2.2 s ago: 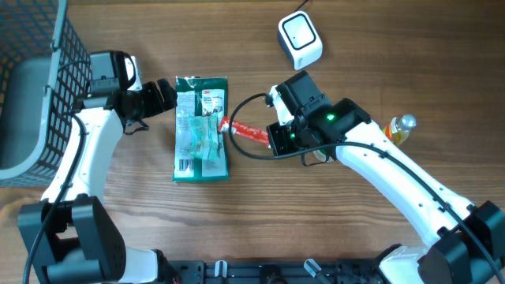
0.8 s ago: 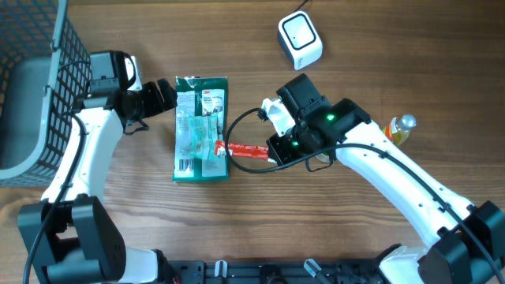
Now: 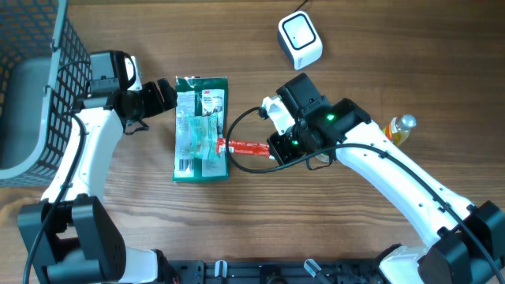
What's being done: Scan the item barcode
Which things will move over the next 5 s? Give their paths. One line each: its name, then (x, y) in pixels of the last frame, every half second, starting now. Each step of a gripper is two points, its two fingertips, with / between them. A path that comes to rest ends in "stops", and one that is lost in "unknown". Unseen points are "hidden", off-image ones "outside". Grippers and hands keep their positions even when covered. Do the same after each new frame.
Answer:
red stick packet: (246, 148) (260, 133) (275, 18) (302, 15) (325, 15) (317, 19) (314, 21) (311, 26) (301, 41) (297, 50) (290, 95)
robot's right gripper: (273, 151)/(273, 150) (284, 137)/(285, 137) (306, 26)/(307, 25) (330, 30)/(331, 30) (341, 17)/(341, 16) (326, 27)/(327, 26) (348, 21)/(348, 20) (324, 32)/(324, 31) (300, 54)/(301, 53) (305, 58)/(306, 57) (297, 129)/(298, 129)

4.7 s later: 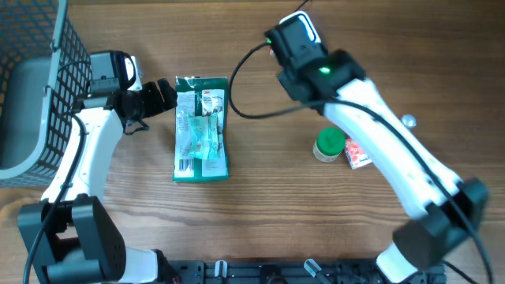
red stick packet: (287, 55) (291, 122) (288, 150) stops
robot's left gripper: (140, 109)/(173, 95) (140, 109)/(173, 96) (140, 109)/(173, 96) (140, 109)/(173, 96) (140, 109)/(173, 96) (140, 109)/(173, 96) (140, 109)/(173, 96) (140, 109)/(173, 96) (139, 109)/(172, 96) (154, 130)/(184, 116) (169, 151)/(187, 142)
robot's right gripper: (305, 70)/(306, 70) (295, 135)/(296, 135) (295, 149)/(304, 149) (289, 147)/(306, 148) (244, 142)/(268, 142) (226, 146)/(249, 147) (225, 145)/(246, 145) (212, 149)/(231, 149) (230, 146)/(245, 147) (235, 143)/(267, 148) (246, 138)/(278, 143)

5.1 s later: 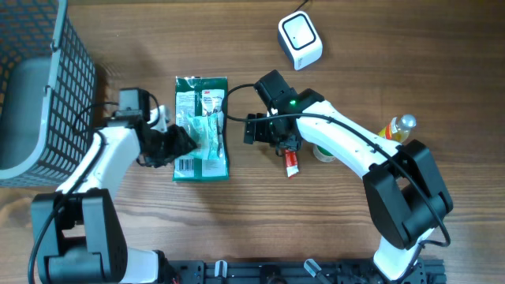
red stick packet: (288, 150) (296, 150) (303, 151) (308, 151) stops
small light teal pouch: (204, 137) (208, 137) (212, 137) (215, 137) (214, 137) (214, 137) (201, 135) (196, 137) (196, 137) (184, 115) (190, 119)
large green and white 3M package: (201, 129) (202, 129) (203, 130) (204, 130) (204, 130) (204, 130) (194, 128) (193, 129) (192, 129) (188, 129) (185, 129)
robot's left gripper: (176, 154)/(192, 146) (188, 152)/(207, 145) (186, 149)/(210, 138) (195, 148)/(220, 138) (179, 151)/(212, 140) (188, 147)/(220, 135) (174, 151)/(207, 140) (161, 148)/(195, 138) (179, 153)/(200, 146) (188, 147)/(188, 147) (191, 131)/(191, 131)
robot's right gripper: (247, 138)/(277, 143) (258, 143)/(273, 145) (282, 148)/(295, 151) (282, 145)/(300, 149) (278, 144)/(302, 149) stops

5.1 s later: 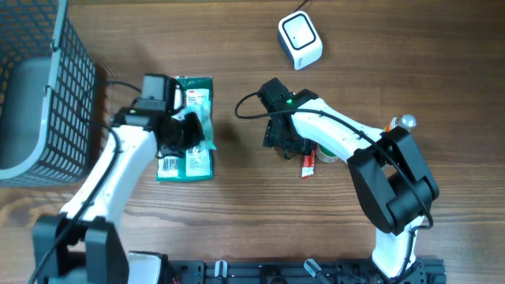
small light teal pouch: (198, 129) (229, 137) (230, 140) (229, 141) stops
robot's left gripper: (199, 138)/(199, 138) (227, 147)/(227, 147) (212, 147)/(235, 144) (216, 147)/(216, 147) (223, 144)/(223, 144) (214, 148)/(214, 148) (204, 146)/(204, 146) (212, 149)/(212, 149) (212, 149)/(212, 149) (208, 150)/(208, 150) (208, 117)/(208, 117)
robot's right gripper: (274, 143)/(300, 149) (274, 144)/(299, 149) (269, 138)/(290, 141) (244, 116)/(245, 116) (233, 129)/(233, 129) (234, 137)/(235, 137) (236, 137)/(236, 137) (227, 150)/(227, 150) (233, 161)/(233, 161) (236, 161)/(236, 161) (247, 131)/(262, 133)

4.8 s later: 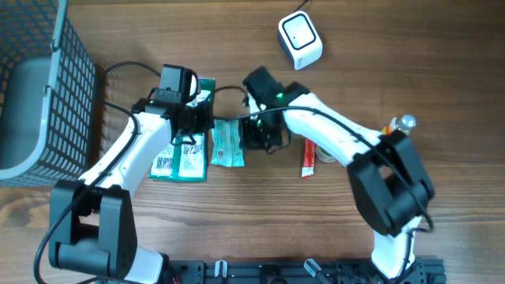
small light teal pouch: (227, 143) (226, 143) (232, 143) (233, 143) (239, 143) (248, 144) stops
robot's left gripper: (207, 121)/(207, 121) (213, 126)/(213, 126) (229, 124)/(229, 124) (205, 139)/(205, 139) (206, 150)/(206, 150) (224, 146)/(224, 146) (217, 137)/(218, 137) (221, 135)/(222, 135) (230, 142)/(230, 142) stops
robot's right gripper: (241, 146)/(246, 147) (253, 128)/(272, 130) (257, 131)/(277, 132) (248, 119)/(271, 119) (246, 119)/(269, 118) (255, 130)/(273, 130) (253, 130)/(280, 129) (252, 130)/(281, 129) (255, 129)/(281, 129) (257, 130)/(277, 131) (256, 135)/(269, 138)

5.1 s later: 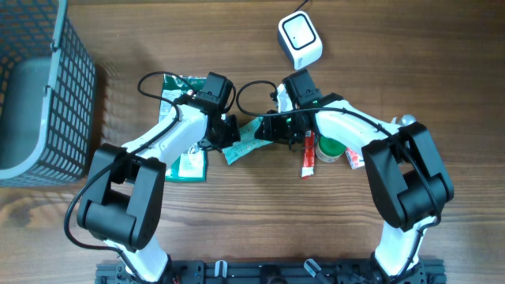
small light teal pouch: (246, 141) (245, 140) (245, 140) (243, 143) (242, 145) (241, 145) (241, 146) (272, 99) (303, 51) hidden hidden
robot's left gripper: (229, 142)/(230, 142) (229, 141)/(229, 141) (227, 139)/(227, 139) (174, 107)/(194, 99) (161, 114)/(197, 100) stops
robot's right gripper: (256, 136)/(266, 138) (259, 137)/(261, 137) (258, 138)/(260, 138) (256, 138)/(258, 138) (257, 140)/(259, 140) (257, 141)/(259, 141) (257, 141)/(259, 141) (275, 108)/(277, 107) (322, 43)/(325, 42) (334, 7)/(337, 6) (324, 16)/(326, 14)

